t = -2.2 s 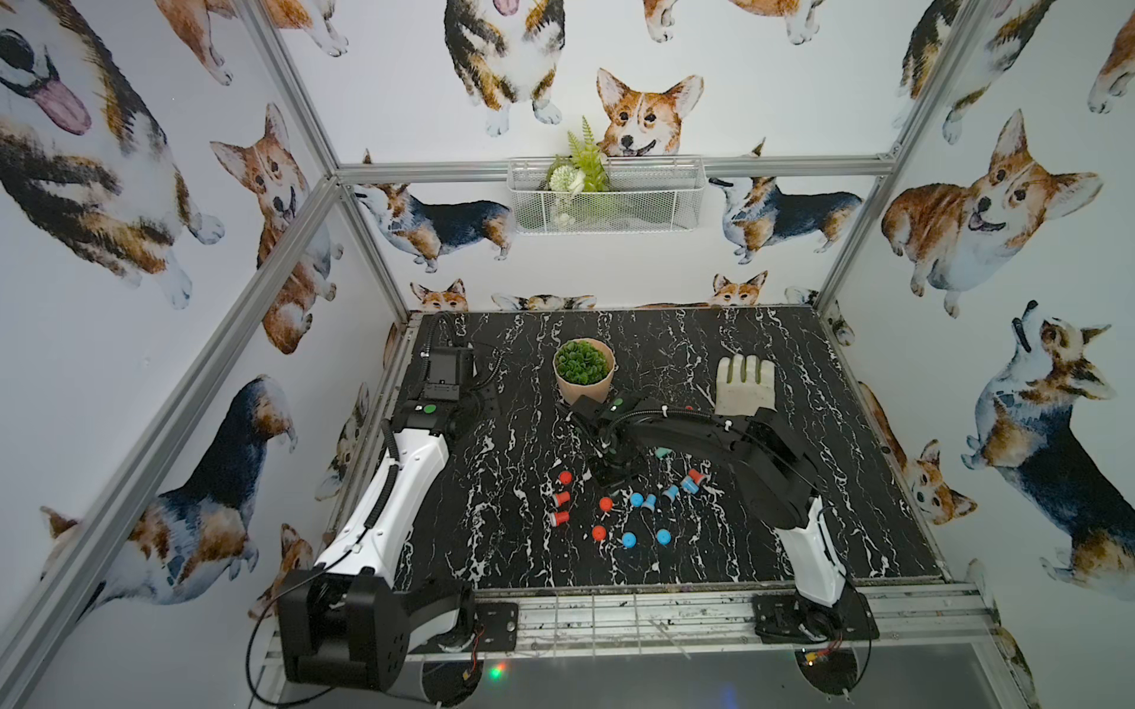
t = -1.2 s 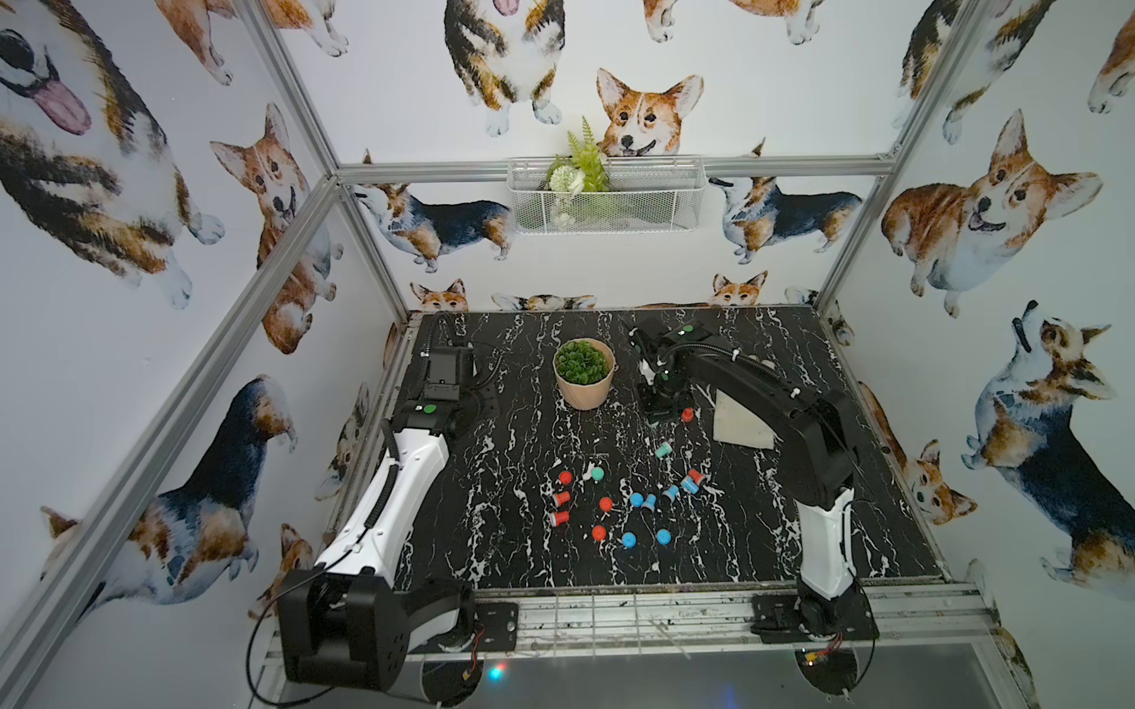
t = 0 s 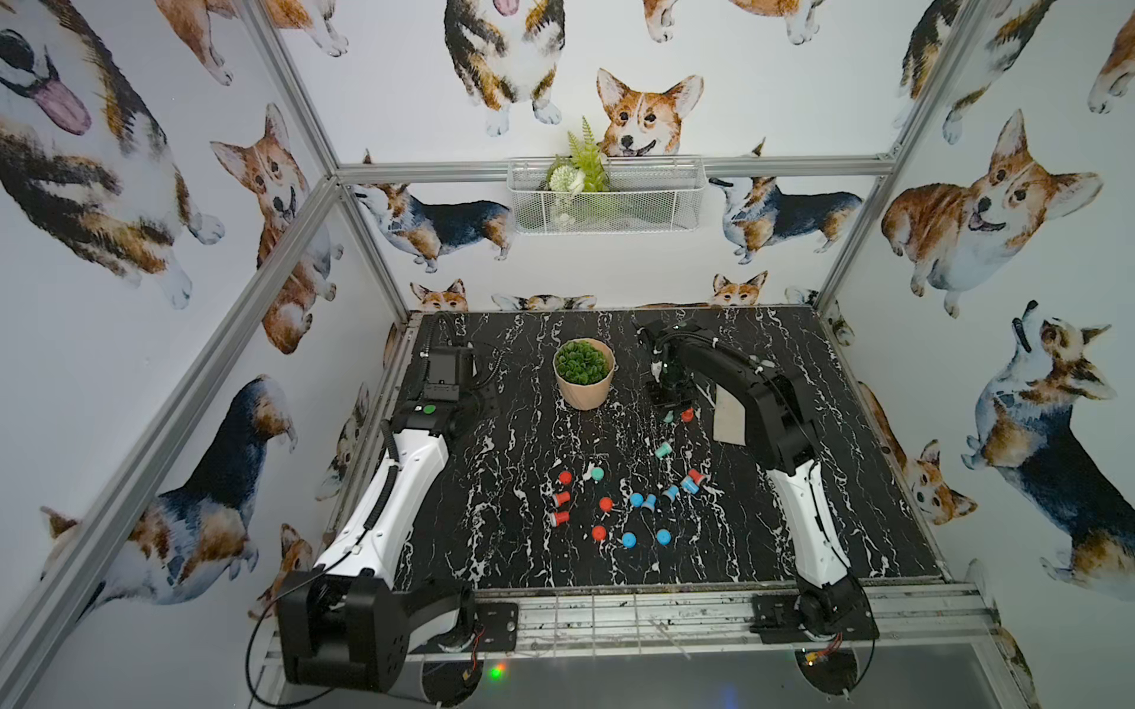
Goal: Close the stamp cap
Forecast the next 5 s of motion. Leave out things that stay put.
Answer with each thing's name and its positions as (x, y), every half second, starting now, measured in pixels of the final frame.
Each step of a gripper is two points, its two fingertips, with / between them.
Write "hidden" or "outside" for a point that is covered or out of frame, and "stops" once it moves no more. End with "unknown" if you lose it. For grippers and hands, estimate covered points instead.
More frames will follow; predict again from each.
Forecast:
blue stamp: (649, 502) (649, 502) (649, 502) (649, 502) (649, 502) (649, 502) (649, 502) hidden hidden hidden (647, 434)
left gripper: (465, 390)/(479, 390) (465, 390)/(479, 390) (465, 390)/(479, 390) (465, 391)/(480, 391) (466, 392)/(481, 392) (466, 392)/(481, 392) (466, 392)/(481, 392) (466, 392)/(481, 392) (468, 391)/(482, 392) (493, 388)/(501, 400) (568, 388)/(569, 405)
right gripper: (663, 415)/(674, 413) (662, 409)/(679, 407) (667, 402)/(685, 401) (662, 450)/(675, 459) (659, 476)/(669, 490) (649, 490)/(660, 502) (645, 496)/(655, 507) (645, 498)/(653, 507) (646, 494)/(653, 503) (649, 465)/(650, 476) (649, 436)/(645, 447)

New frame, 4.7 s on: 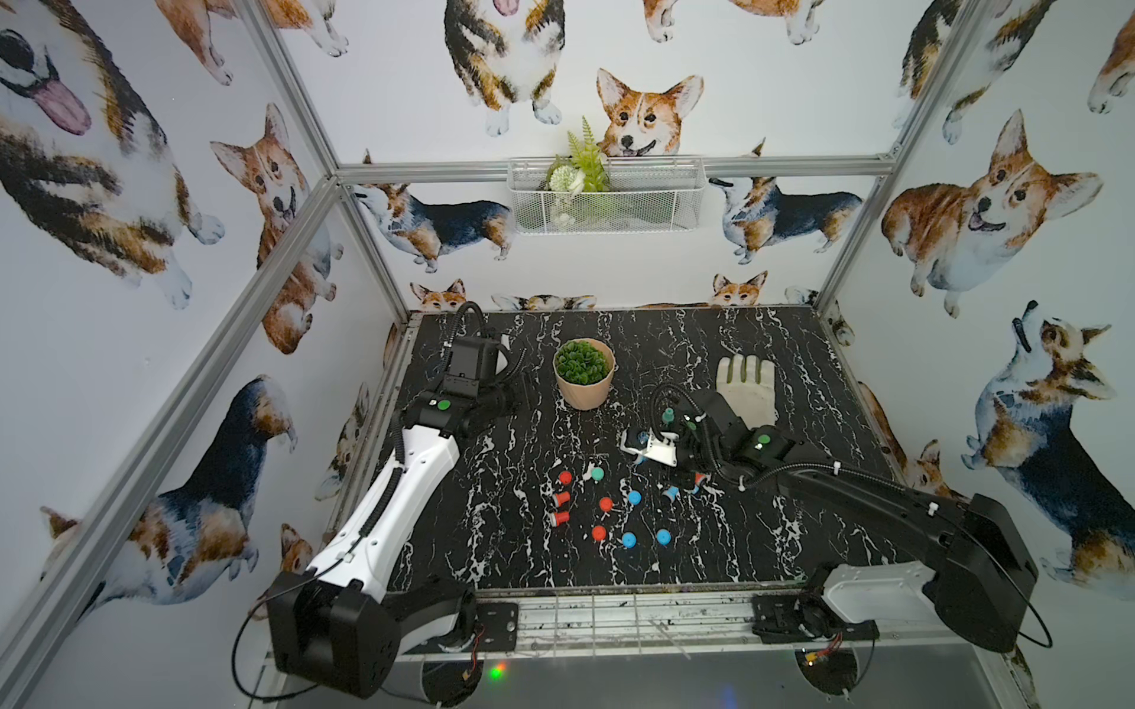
blue stamp: hidden (647, 434) (646, 428) hidden hidden hidden (663, 386) (676, 370) stops
left gripper: (520, 386)/(523, 404) (592, 388)/(592, 406) (631, 398)/(629, 416) (651, 411)/(648, 427) (651, 414)/(649, 423) (653, 400)/(651, 410) (662, 380)/(660, 392) (674, 363)/(672, 376) stops
right gripper: (647, 450)/(645, 461) (649, 429)/(645, 440) (647, 422)/(644, 433) (649, 418)/(645, 429) (652, 414)/(647, 428) (664, 404)/(657, 422) (679, 384)/(667, 407) (687, 361)/(671, 389) (682, 358)/(668, 387) (670, 358)/(663, 385) (670, 365)/(665, 385)

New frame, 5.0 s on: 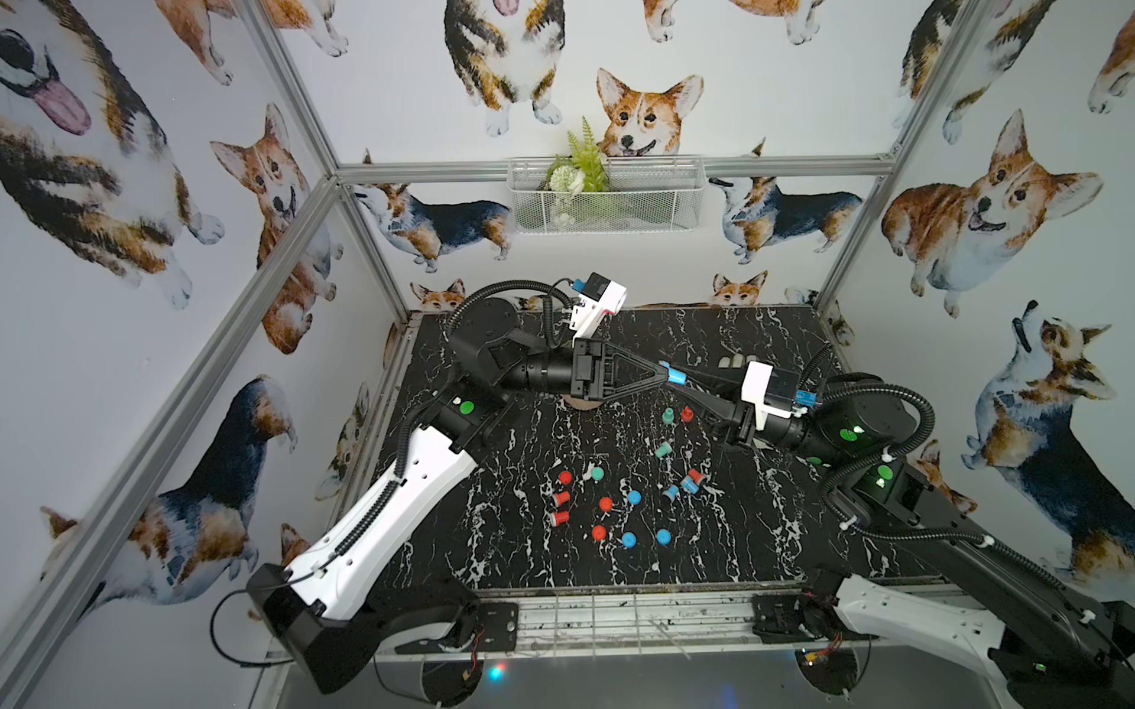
blue stamp: (674, 374) (671, 374) (662, 381) (635, 417) hidden (640, 495) (638, 493) (637, 493) (636, 494) (635, 495) hidden
left gripper: (669, 367)/(667, 381) (628, 346)/(625, 361) (571, 332)/(567, 348) (537, 355)/(533, 371) (516, 380)/(514, 399) (509, 388)/(507, 407) stops
right gripper: (670, 365)/(665, 385) (673, 368)/(668, 383) (667, 376)/(663, 389) (640, 421)/(640, 431) (640, 469)/(649, 476) (636, 486)/(646, 491) (633, 490)/(644, 493) (630, 489)/(645, 493) (627, 492)/(644, 492) (628, 494)/(642, 491) (634, 471)/(646, 469)

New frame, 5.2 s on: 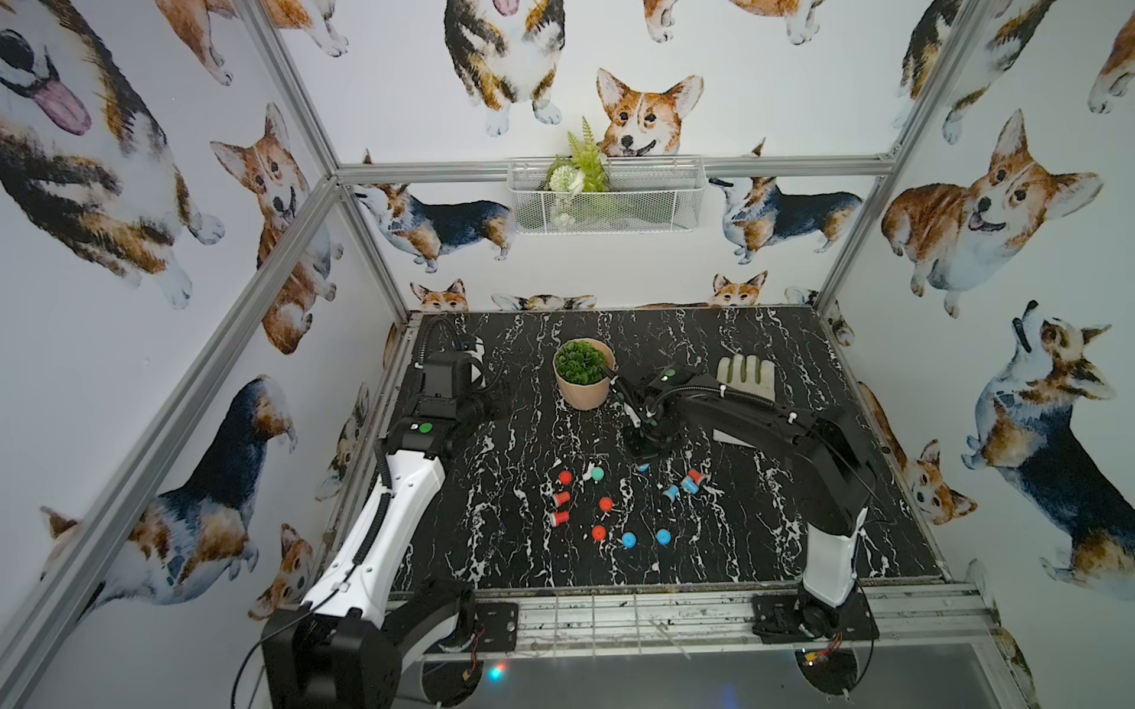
right gripper: (637, 461)/(647, 459) (645, 415)/(656, 413) (644, 417)/(654, 413) (644, 420)/(654, 416) (642, 417)/(653, 413) (640, 415)/(653, 411) (639, 415)/(655, 411) (639, 415)/(656, 411) (653, 431)/(665, 435) (672, 451)/(677, 466) (674, 470)/(681, 486)

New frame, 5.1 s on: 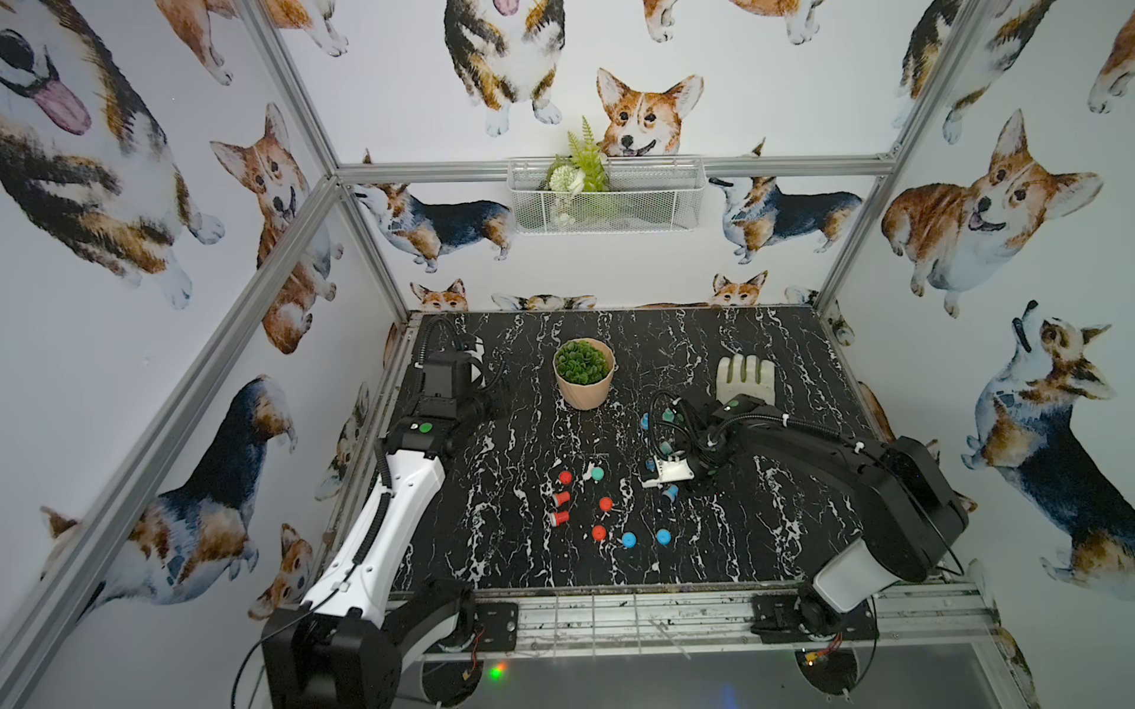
blue stamp: (670, 491) (670, 491) (670, 490) (669, 489) hidden hidden (645, 432) hidden hidden hidden hidden
left gripper: (511, 390)/(509, 409) (511, 390)/(509, 409) (511, 390)/(509, 409) (511, 390)/(509, 409) (513, 390)/(511, 409) (551, 393)/(550, 413) (618, 413)/(615, 431) (645, 419)/(642, 437) (650, 426)/(648, 436) (644, 429)/(642, 439) (623, 430)/(621, 441)
right gripper: (674, 473)/(681, 489) (667, 482)/(676, 495) (665, 484)/(673, 496) (662, 479)/(669, 490) (656, 468)/(660, 479) (645, 445)/(644, 456) (647, 427)/(644, 437) (647, 425)/(644, 436) (647, 425)/(644, 437) (646, 427)/(641, 445) (645, 427)/(640, 448)

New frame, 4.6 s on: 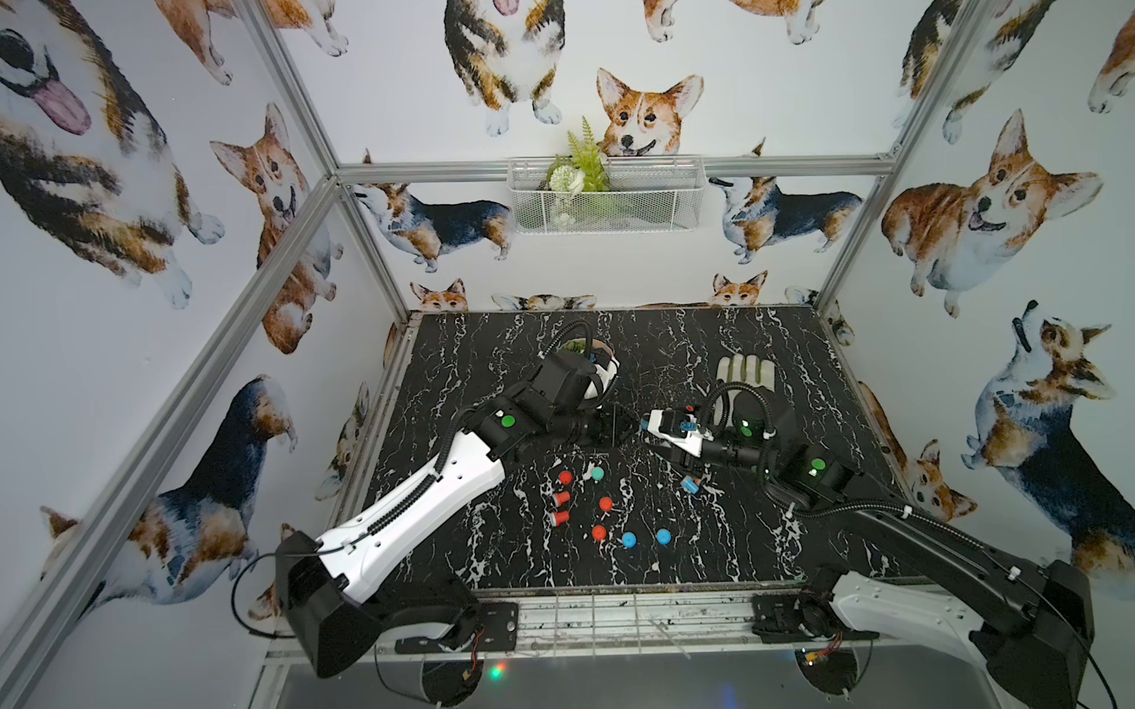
blue stamp: hidden hidden hidden hidden hidden hidden (621, 385) (623, 393) (624, 402) stops
left gripper: (642, 429)/(640, 440) (618, 430)/(616, 441) (604, 430)/(602, 440) (600, 424)/(599, 434) (605, 410)/(603, 421) (613, 395)/(611, 406) (621, 379)/(619, 390) (622, 387)/(620, 400) (622, 395)/(621, 408) stops
right gripper: (645, 427)/(640, 447) (645, 427)/(640, 448) (643, 425)/(638, 447) (646, 425)/(641, 449) (651, 422)/(644, 447) (655, 418)/(648, 442) (660, 413)/(651, 438) (649, 400)/(639, 425) (635, 393)/(627, 415) (626, 396)/(621, 411) (629, 406)/(625, 418)

